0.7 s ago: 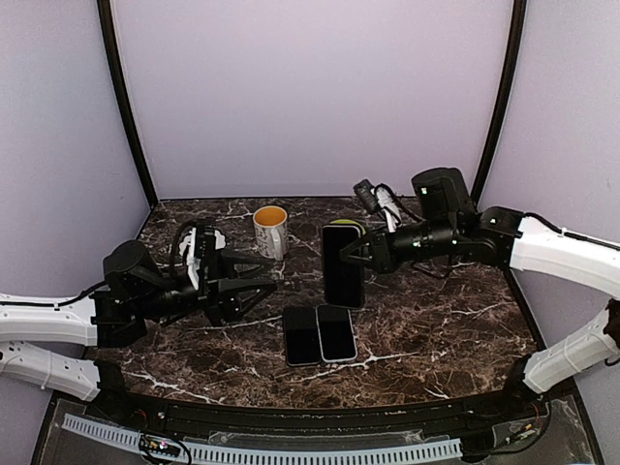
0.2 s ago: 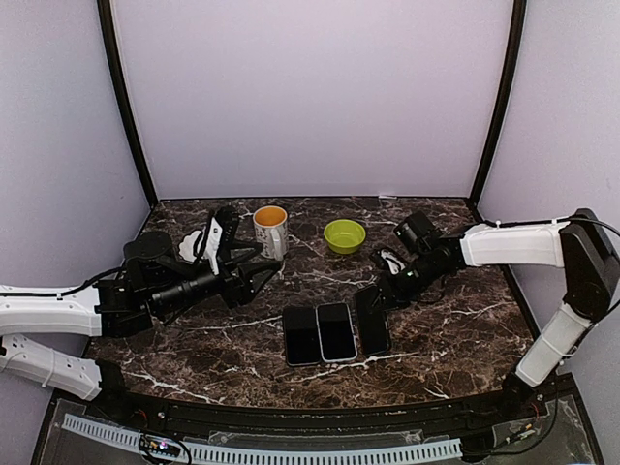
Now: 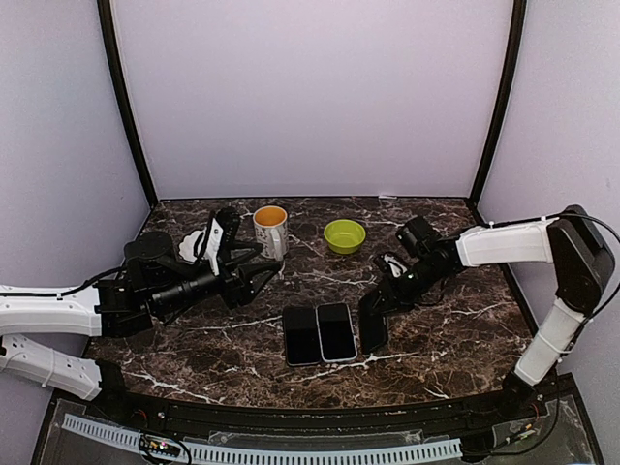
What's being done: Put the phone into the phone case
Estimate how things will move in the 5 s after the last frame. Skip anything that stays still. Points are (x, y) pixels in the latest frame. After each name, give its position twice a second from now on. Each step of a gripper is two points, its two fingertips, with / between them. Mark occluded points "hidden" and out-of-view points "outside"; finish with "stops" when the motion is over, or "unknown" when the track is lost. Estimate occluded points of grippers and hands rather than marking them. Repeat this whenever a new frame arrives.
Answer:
left gripper: (263, 247)/(282, 265) (263, 248)/(281, 267) (263, 248)/(281, 269) (263, 249)/(281, 271) (263, 246)/(285, 272) (258, 248)/(288, 277) (205, 234)/(217, 243) (173, 258)/(179, 264) stops
right gripper: (371, 311)/(368, 303) (377, 316)/(375, 308) (380, 321)/(378, 313) (372, 323)/(371, 316) (365, 305)/(368, 294) (406, 252)/(409, 241) (459, 249)/(463, 236) (470, 276)/(477, 259) (473, 277)/(480, 259) (472, 273)/(478, 254) (469, 266)/(474, 247)

